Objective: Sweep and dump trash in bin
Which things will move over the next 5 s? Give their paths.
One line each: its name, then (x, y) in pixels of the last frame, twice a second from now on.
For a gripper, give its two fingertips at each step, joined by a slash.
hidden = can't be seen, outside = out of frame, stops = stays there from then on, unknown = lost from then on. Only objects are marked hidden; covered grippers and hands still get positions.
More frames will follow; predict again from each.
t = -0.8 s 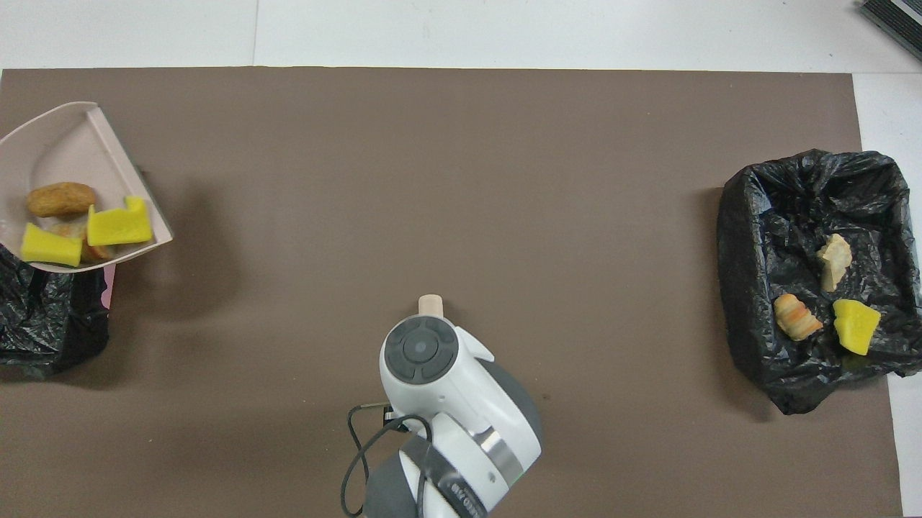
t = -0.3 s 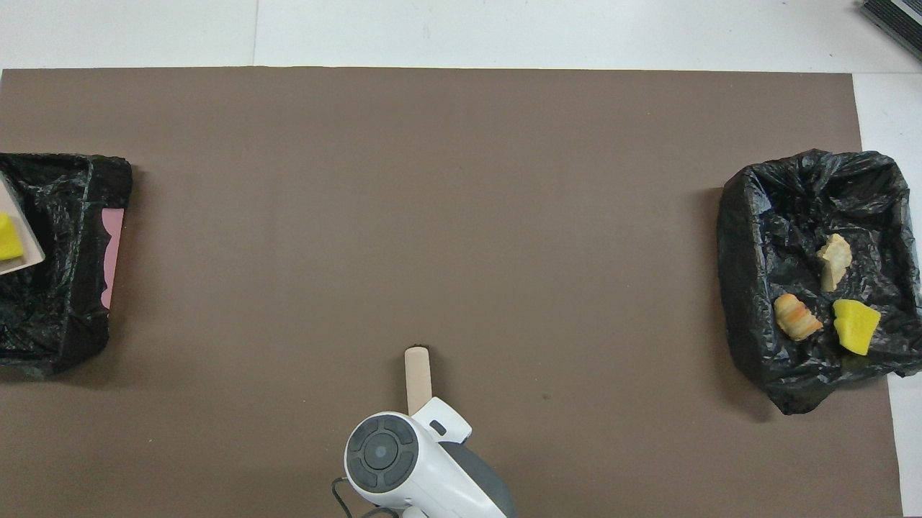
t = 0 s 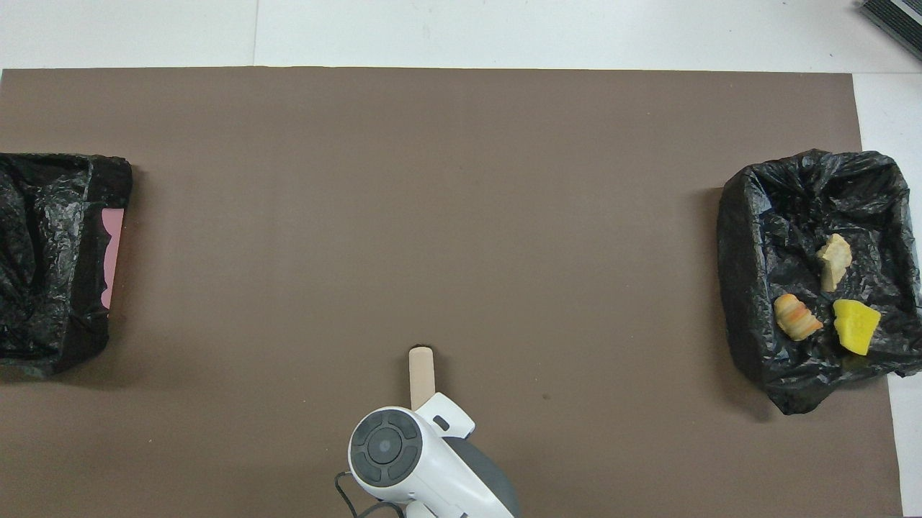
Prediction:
beige dustpan: hidden hidden hidden (6, 264) (85, 188) (187, 181) (300, 176) (400, 178) (412, 186) stops
brown nugget: hidden (27, 232) (66, 230) (66, 230) hidden hidden hidden (66, 230) (66, 230) (66, 230) hidden
robot's left gripper: outside outside outside outside (78, 235)/(60, 219) (257, 240)/(237, 230) (369, 234)/(350, 231) (406, 228)/(387, 227) (417, 231)/(396, 230) (396, 201)/(339, 197) (224, 183)/(148, 173)
robot's right gripper: (443, 473)/(417, 475) (483, 403)/(424, 408) (580, 291)/(515, 302) (723, 227)/(655, 229) (843, 211)/(767, 208) (888, 239)/(805, 236) (887, 247)/(804, 244) (887, 247)/(804, 244) (877, 246)/(795, 246) (884, 261)/(802, 259) (899, 274)/(817, 268)

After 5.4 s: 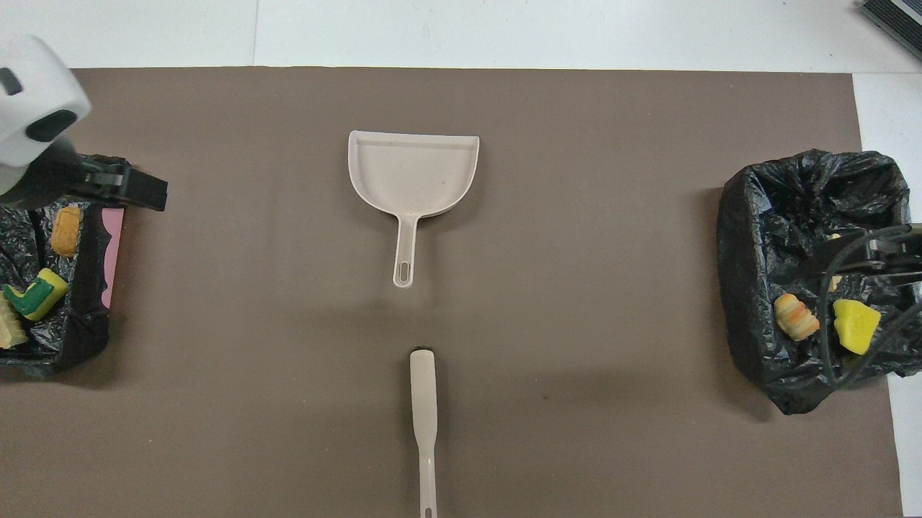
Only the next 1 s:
robot's left gripper: (106, 215)/(20, 205) (87, 225)/outside (85, 228)/outside

